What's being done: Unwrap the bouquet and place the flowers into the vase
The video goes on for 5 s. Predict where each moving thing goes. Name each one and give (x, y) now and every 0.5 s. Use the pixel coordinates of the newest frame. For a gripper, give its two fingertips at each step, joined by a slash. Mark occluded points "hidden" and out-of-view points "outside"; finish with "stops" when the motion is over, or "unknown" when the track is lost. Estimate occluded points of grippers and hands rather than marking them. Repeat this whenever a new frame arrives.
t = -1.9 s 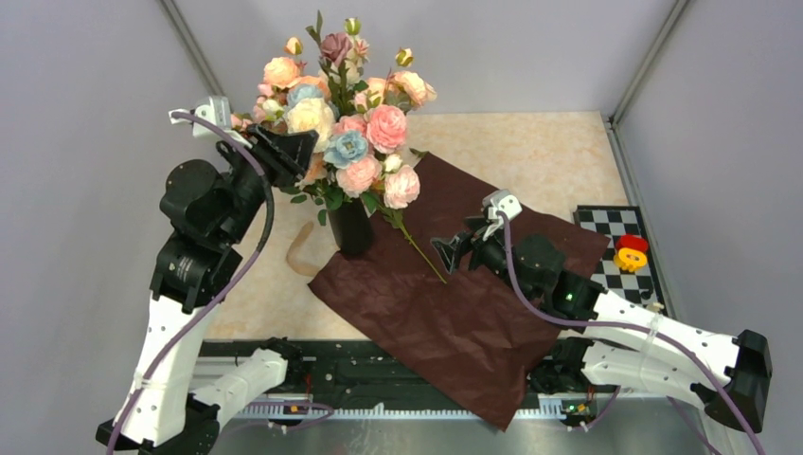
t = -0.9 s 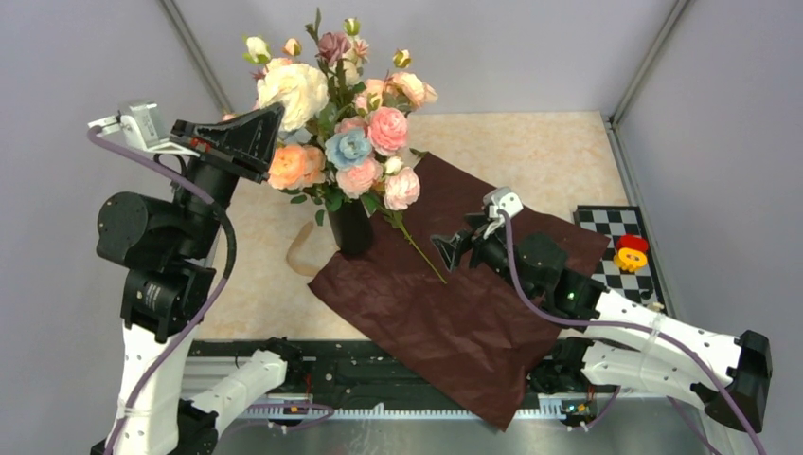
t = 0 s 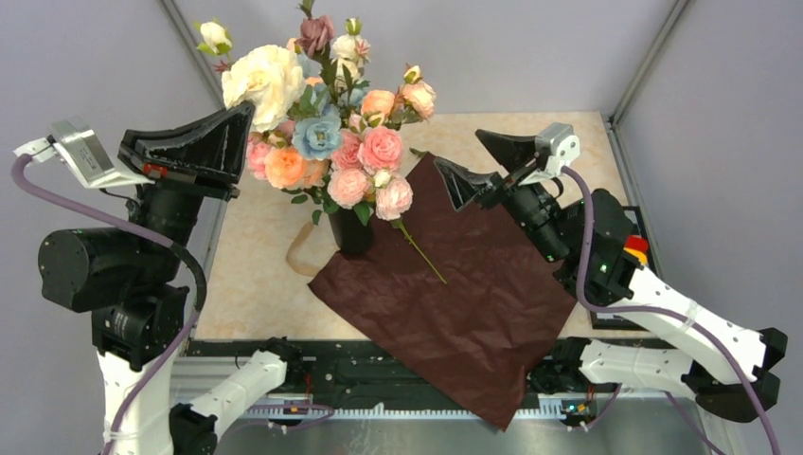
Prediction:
cream white rose stem: (270, 99) (277, 107) (286, 121) (289, 145) (298, 185) (299, 199) (297, 203) (295, 208) stops
brown rose stem: (391, 212) (391, 212) (391, 212) (391, 212) (391, 212) (391, 212) (408, 196) (433, 172) (477, 132) (439, 103) (385, 103)
robot's left gripper: (249, 97)/(250, 97) (261, 109)/(262, 110) (266, 120)/(269, 120) (256, 132)/(275, 135) (234, 138)/(276, 147) (230, 145)/(276, 159) (229, 140)/(275, 157) (272, 128)/(314, 146) (318, 119)/(348, 139) (387, 106)/(407, 130) (394, 99)/(418, 118)
robot's right gripper: (439, 158)/(475, 133) (417, 180)/(450, 156) (411, 208)/(440, 186) (404, 243)/(429, 225) (391, 241)/(414, 226) (389, 234)/(409, 222) (402, 230)/(404, 229) (420, 212)/(420, 212) (481, 183)/(481, 183) (461, 143)/(461, 143) (416, 163)/(416, 163)

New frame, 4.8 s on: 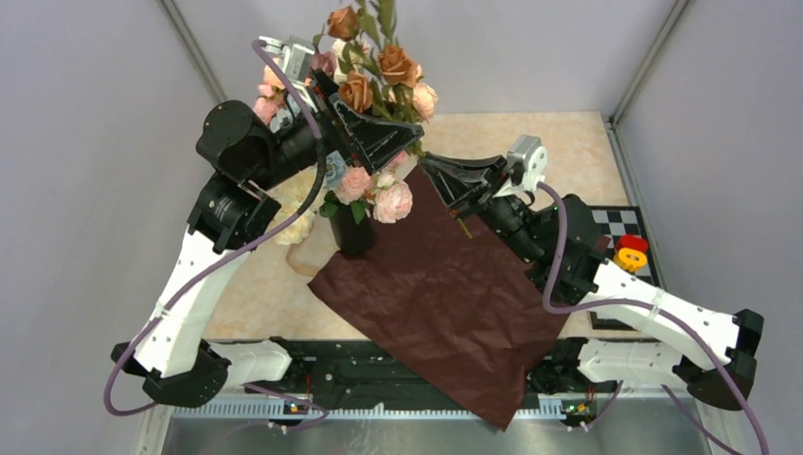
cream white rose stem: (295, 210) (295, 210) (295, 210) (295, 209) (293, 201) (290, 198) (288, 195) stops
brown rose stem: (390, 94) (379, 113) (367, 132) (358, 152) (345, 165) (339, 165) (338, 167) (338, 168) (337, 168) (335, 167) (330, 164)
robot's left gripper: (400, 104)/(422, 126) (400, 111)/(403, 114) (383, 164)/(383, 164) (373, 195)/(373, 195) (354, 196)/(354, 196) (346, 176)/(346, 176) (347, 180)/(347, 180) (345, 182)/(345, 182) (346, 186)/(346, 186) stops
robot's right gripper: (423, 156)/(423, 156) (413, 168)/(413, 168) (431, 207)/(454, 177) (445, 204)/(474, 180) (444, 205)/(473, 181) (438, 208)/(467, 184) (433, 209)/(462, 185) (431, 209)/(459, 186) (416, 205)/(442, 172) (359, 178)/(379, 135) (323, 190)/(334, 161)

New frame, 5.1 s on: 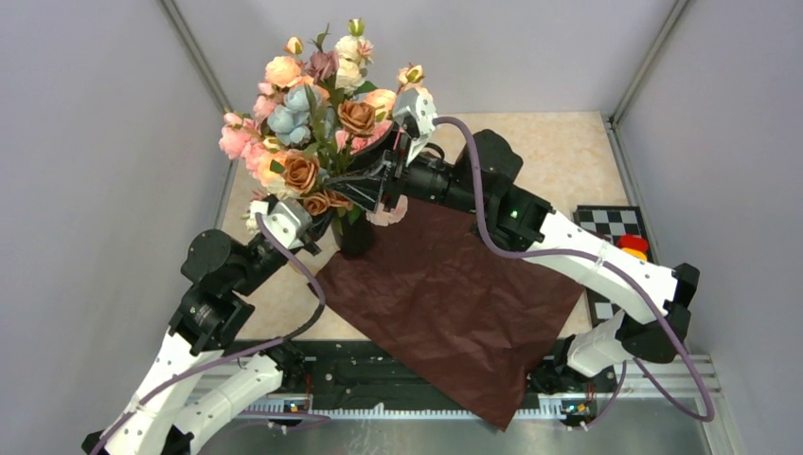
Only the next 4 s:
cream white rose stem: (285, 192) (275, 180) (281, 185) (281, 189) (281, 193) (281, 197) (285, 199) (292, 199) (295, 207)
brown rose stem: (327, 163) (336, 180) (344, 174) (340, 182) (336, 192) (333, 201) (346, 220) (350, 226) (348, 233)
robot's left gripper: (348, 192)/(348, 192) (324, 175)/(361, 214) (316, 183)/(352, 223) (304, 185)/(341, 230) (287, 185)/(327, 231) (286, 184)/(326, 230) (273, 174)/(318, 216) (246, 159)/(297, 190) (216, 137)/(273, 141)
robot's right gripper: (325, 182)/(329, 170) (333, 181)/(333, 181) (340, 171)/(340, 171) (331, 174)/(331, 174) (324, 177)/(324, 177) (323, 196)/(328, 188) (340, 217)/(357, 185) (365, 230)/(384, 192) (416, 241)/(440, 207)

